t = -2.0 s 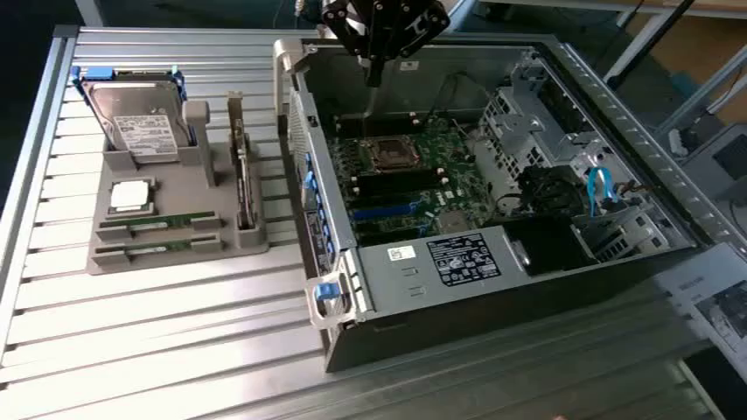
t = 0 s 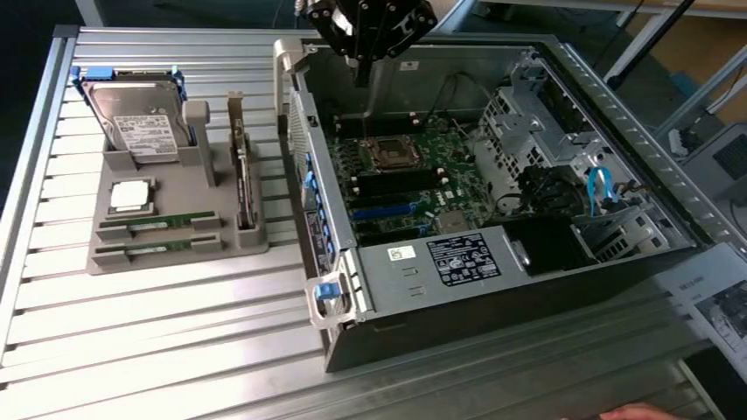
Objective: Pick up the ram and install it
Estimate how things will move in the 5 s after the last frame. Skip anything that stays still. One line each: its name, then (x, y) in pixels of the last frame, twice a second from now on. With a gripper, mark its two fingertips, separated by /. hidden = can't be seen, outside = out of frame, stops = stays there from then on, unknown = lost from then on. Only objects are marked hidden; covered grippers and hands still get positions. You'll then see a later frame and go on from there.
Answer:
gripper: (336, 95)/(335, 95) (328, 96)/(328, 96) (319, 96)/(319, 96) (310, 96)/(310, 96) (301, 97)/(300, 97) (292, 97)/(291, 97) (283, 97)/(282, 97) (273, 98)/(273, 98) (257, 98)/(257, 98) (246, 99)/(246, 99) (234, 99)/(234, 99)

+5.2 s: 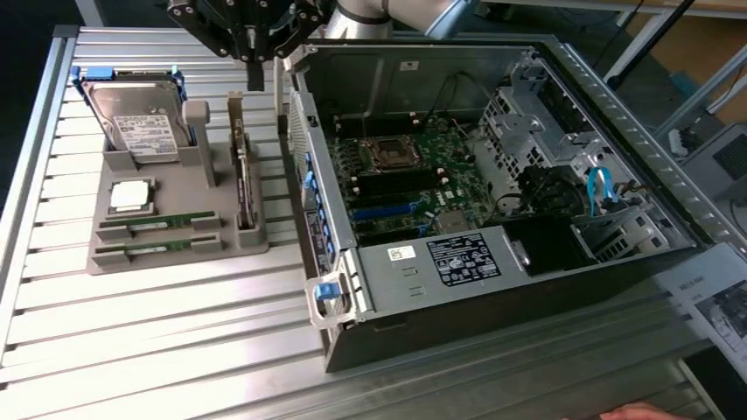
gripper: (227, 100)/(227, 100) (214, 100)/(213, 100) (201, 101)/(200, 101) (186, 101)/(185, 101) (174, 102)/(173, 102) (163, 102)/(163, 102) (151, 103)/(151, 103) (139, 103)/(138, 103) (127, 103)/(127, 103) (116, 104)/(116, 104) (106, 104)/(106, 104)

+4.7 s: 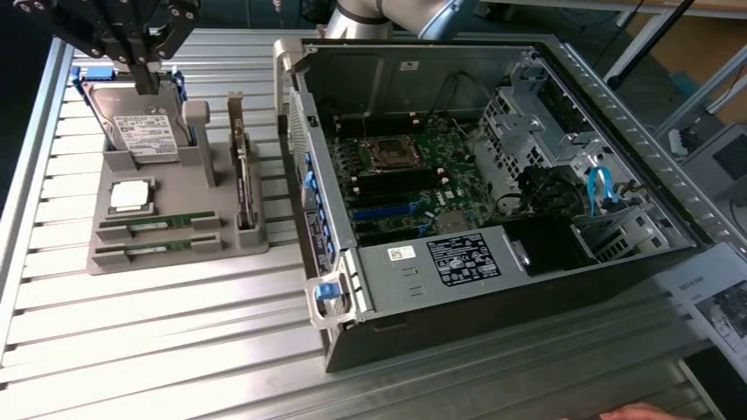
gripper: (112, 104)/(112, 104) (103, 104)/(102, 104) (93, 105)/(93, 105) (89, 105)/(89, 105) (89, 105)/(89, 105) (88, 107)/(88, 107) (88, 110)/(88, 110) (87, 114)/(87, 114) stops

